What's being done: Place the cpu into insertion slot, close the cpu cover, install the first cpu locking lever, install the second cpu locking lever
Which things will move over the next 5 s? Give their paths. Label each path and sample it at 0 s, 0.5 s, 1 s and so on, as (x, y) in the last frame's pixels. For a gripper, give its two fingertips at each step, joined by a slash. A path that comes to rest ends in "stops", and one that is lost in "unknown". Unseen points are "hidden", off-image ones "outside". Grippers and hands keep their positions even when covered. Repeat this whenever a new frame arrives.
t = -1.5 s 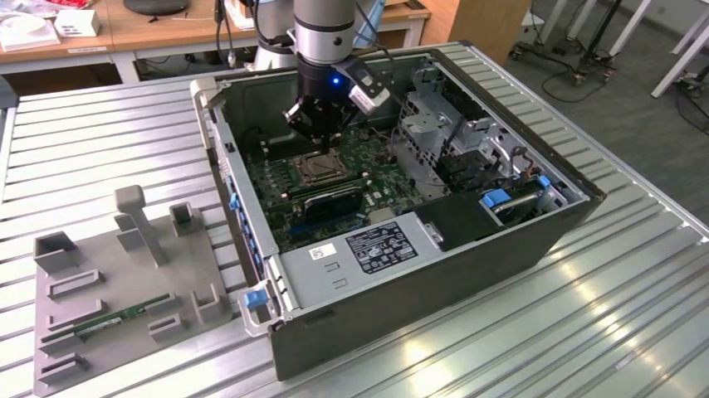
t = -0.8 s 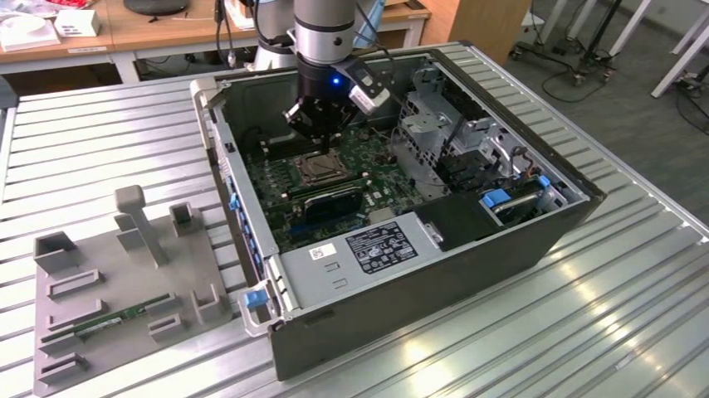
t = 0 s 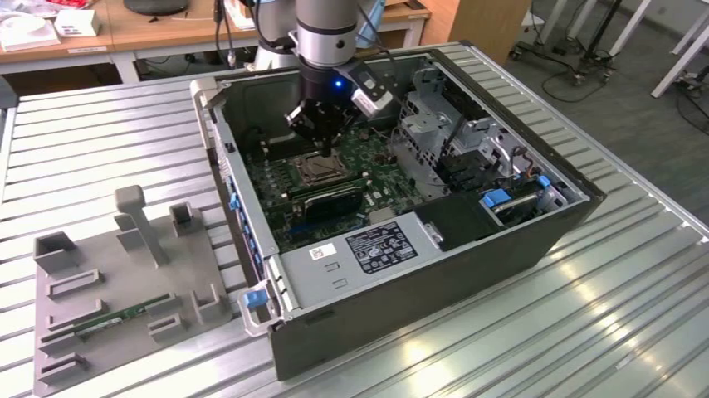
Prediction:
black robot gripper: (323, 156)/(328, 155) (325, 158)/(329, 157) (326, 160)/(330, 159) (327, 162)/(332, 161) (327, 164)/(331, 163) (324, 165)/(328, 164) (321, 167)/(325, 165) (318, 168)/(322, 166) (316, 169)/(321, 167) stops

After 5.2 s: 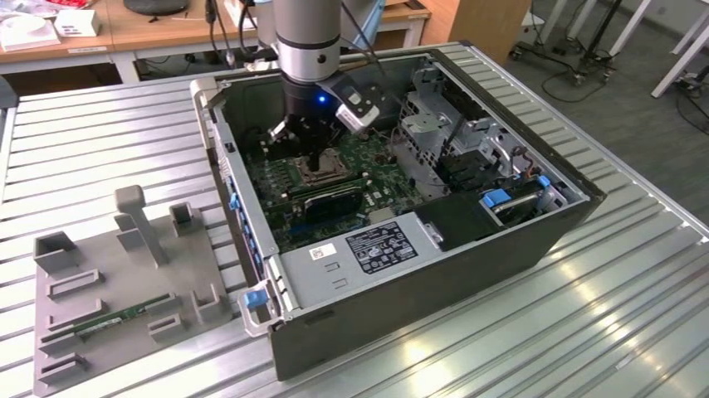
black robot gripper: (311, 171)/(316, 170) (310, 174)/(314, 173) (309, 177)/(314, 176) (309, 179)/(313, 178) (308, 181)/(312, 180) (307, 182)/(311, 181) stops

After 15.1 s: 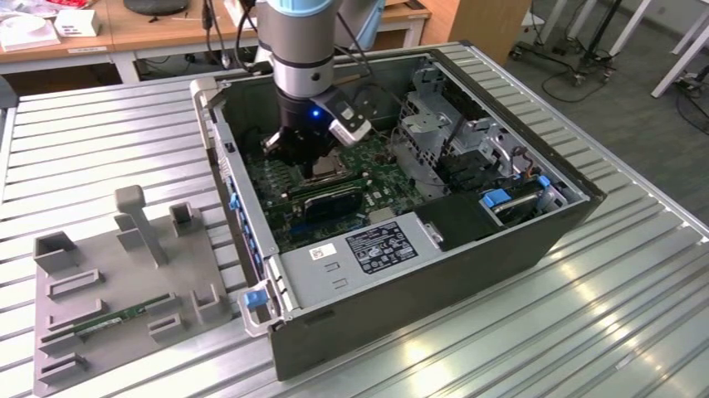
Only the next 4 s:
black robot gripper: (307, 179)/(311, 178) (312, 177)/(316, 176) (317, 175)/(322, 174) (321, 173)/(325, 172) (319, 171)/(324, 170) (320, 169)/(324, 167) (321, 167)/(326, 166) stops

